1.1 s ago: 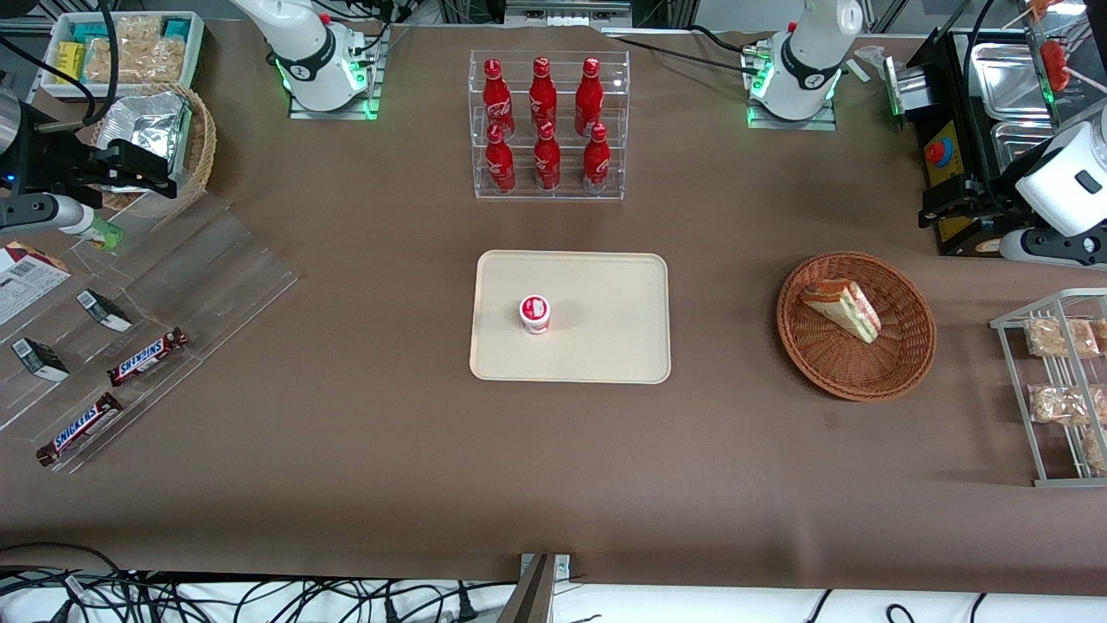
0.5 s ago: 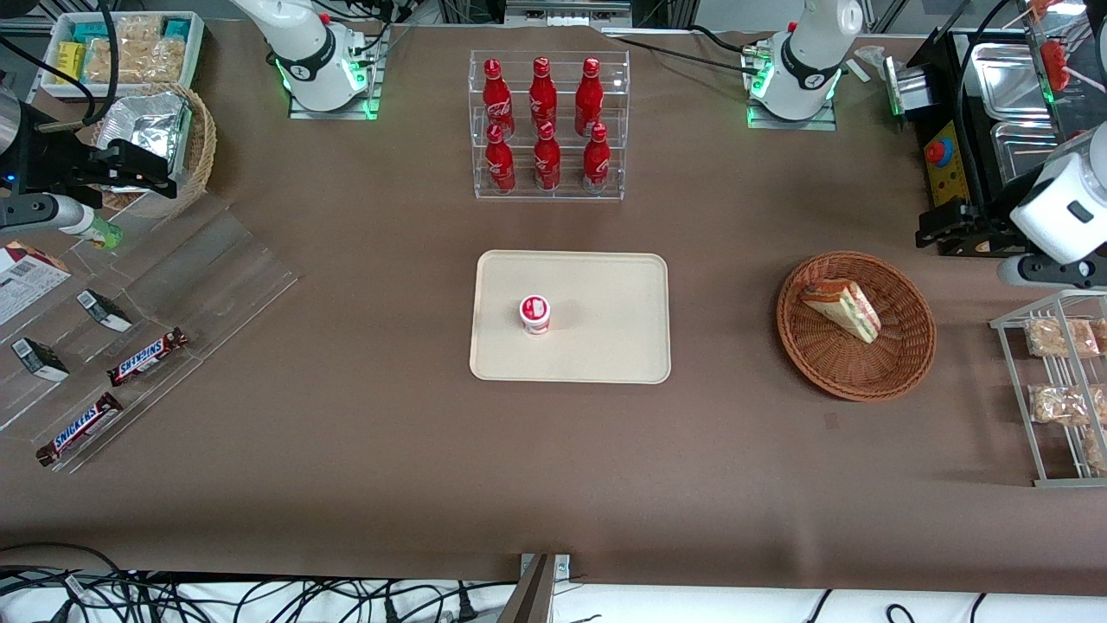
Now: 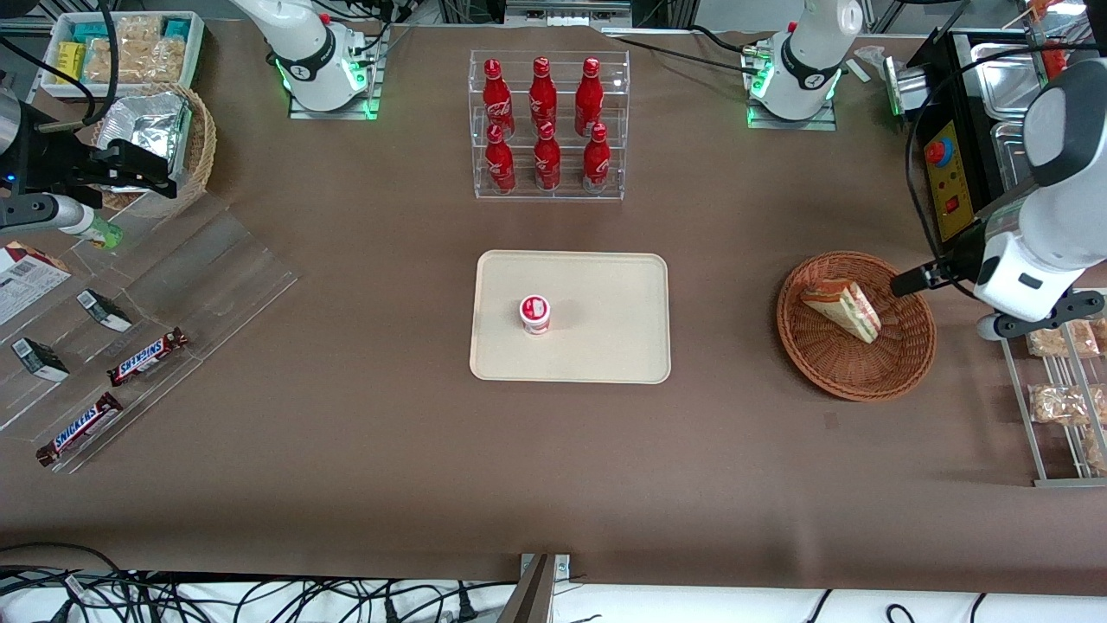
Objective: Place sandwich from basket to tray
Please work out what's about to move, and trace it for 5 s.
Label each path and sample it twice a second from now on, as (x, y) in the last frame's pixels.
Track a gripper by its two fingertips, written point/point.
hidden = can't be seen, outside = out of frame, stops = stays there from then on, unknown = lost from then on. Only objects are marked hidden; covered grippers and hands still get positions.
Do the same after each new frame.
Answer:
triangular sandwich: (844, 308) (844, 308) (844, 308) (844, 308) (844, 308) (844, 308) (847, 308) (861, 309) (809, 300) (729, 292) (669, 291)
gripper: (896, 290)/(953, 272) (870, 314)/(911, 282) (851, 310)/(884, 276) (841, 314)/(869, 280) (832, 319)/(859, 285) (839, 312)/(851, 297) (843, 309)/(851, 300) (858, 303)/(865, 298) (798, 292)/(806, 290) (729, 274)/(738, 273) (651, 264)/(660, 265)

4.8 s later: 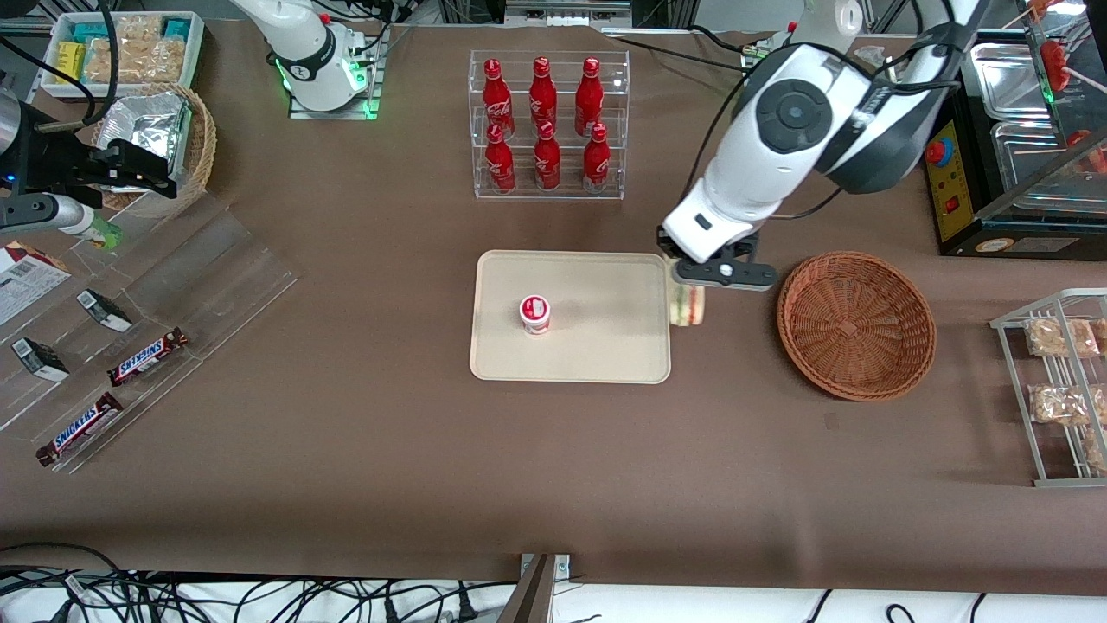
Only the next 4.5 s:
triangular sandwich: (687, 287) (643, 297) (634, 309) (630, 317) stops
gripper: (682, 265)/(691, 265) (641, 279)/(650, 280) (627, 300)/(635, 300) (628, 305)/(636, 305) (621, 305)/(640, 306) (606, 308)/(654, 309) (666, 325)/(721, 312) (746, 329)/(804, 306) (831, 306)/(893, 288) (919, 258)/(985, 249)

